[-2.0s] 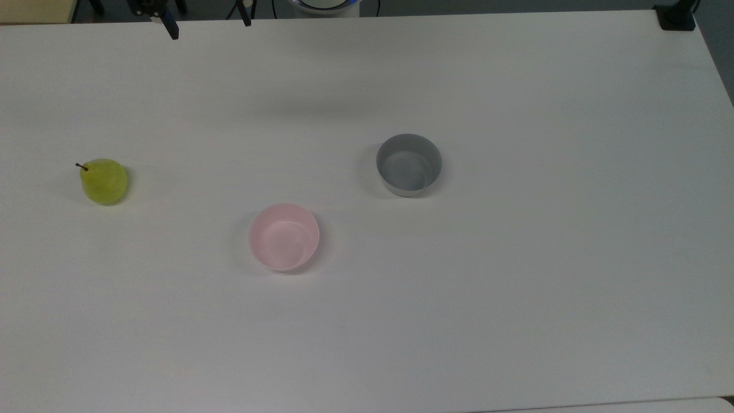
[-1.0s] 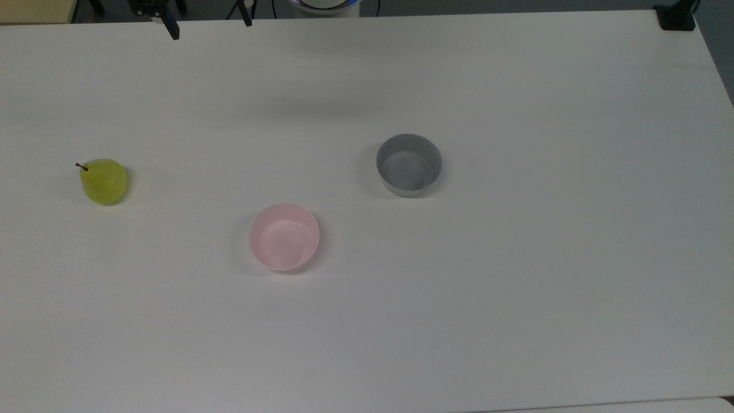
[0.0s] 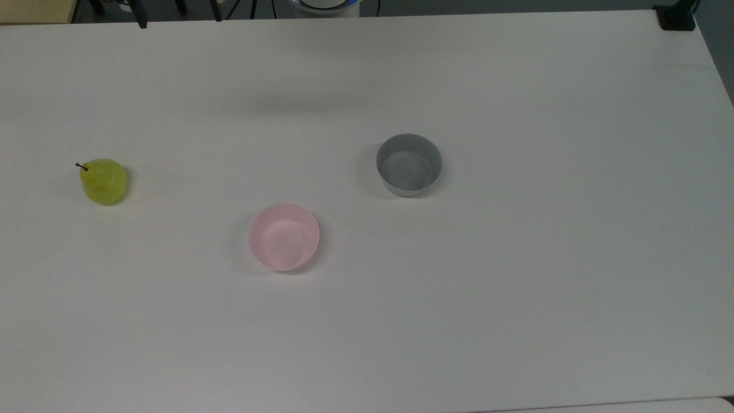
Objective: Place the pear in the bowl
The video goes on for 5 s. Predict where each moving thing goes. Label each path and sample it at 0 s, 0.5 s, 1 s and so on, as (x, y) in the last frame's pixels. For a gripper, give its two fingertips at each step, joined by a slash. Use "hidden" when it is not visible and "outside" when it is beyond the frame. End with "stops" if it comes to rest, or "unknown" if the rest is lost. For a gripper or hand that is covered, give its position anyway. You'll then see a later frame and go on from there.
green pear: (104, 181) (104, 181) (104, 181) (104, 181) (104, 181) (104, 181) (104, 181) (99, 182) (89, 176) (96, 160) (132, 155)
gripper: (148, 22)/(216, 17) (97, 11)/(168, 6) (22, 55)/(95, 59) (27, 93)/(91, 97) (48, 145)/(105, 152) (66, 155)/(120, 161) (70, 168)/(120, 174) (81, 171)/(113, 175) (74, 169)/(106, 173) (65, 140)/(101, 144) (112, 142)/(150, 143)

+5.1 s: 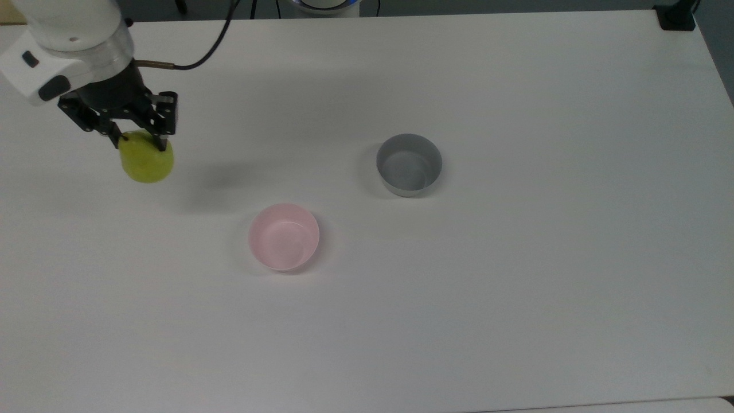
green pear: (146, 156) (206, 169) (252, 200) (274, 223) (284, 234) (287, 238) stops
gripper: (124, 144)/(162, 146) (180, 157)/(222, 158) (229, 187)/(269, 188) (256, 217)/(292, 216) (267, 224)/(301, 223) (267, 227)/(301, 226) (254, 225)/(309, 223) (231, 206)/(290, 206) (188, 113)/(254, 120) (198, 23)/(266, 27) (216, 12)/(283, 14)

